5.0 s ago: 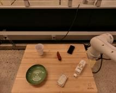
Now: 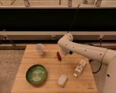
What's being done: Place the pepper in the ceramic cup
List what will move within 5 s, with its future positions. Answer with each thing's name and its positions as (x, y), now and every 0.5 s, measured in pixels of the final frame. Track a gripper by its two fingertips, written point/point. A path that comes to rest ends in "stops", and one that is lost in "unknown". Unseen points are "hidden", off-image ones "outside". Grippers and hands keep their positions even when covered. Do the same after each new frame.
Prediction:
robot's right gripper: (66, 60)/(60, 51) (66, 60)/(59, 51) (65, 60)/(57, 52) (64, 60)/(57, 52) (64, 60)/(56, 53) (65, 60)/(56, 53) (64, 60)/(56, 54) (64, 60)/(56, 54) (64, 60)/(56, 55) (61, 59)/(58, 57) (59, 56)/(58, 55)

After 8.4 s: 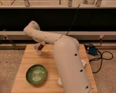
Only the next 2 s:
dark red pepper: (41, 47) (40, 45) (37, 45) (37, 46) (37, 46)
robot's right gripper: (43, 45)/(42, 45) (42, 44)/(41, 43) (42, 44)/(35, 41) (42, 46)/(32, 41) (41, 46)/(35, 43)

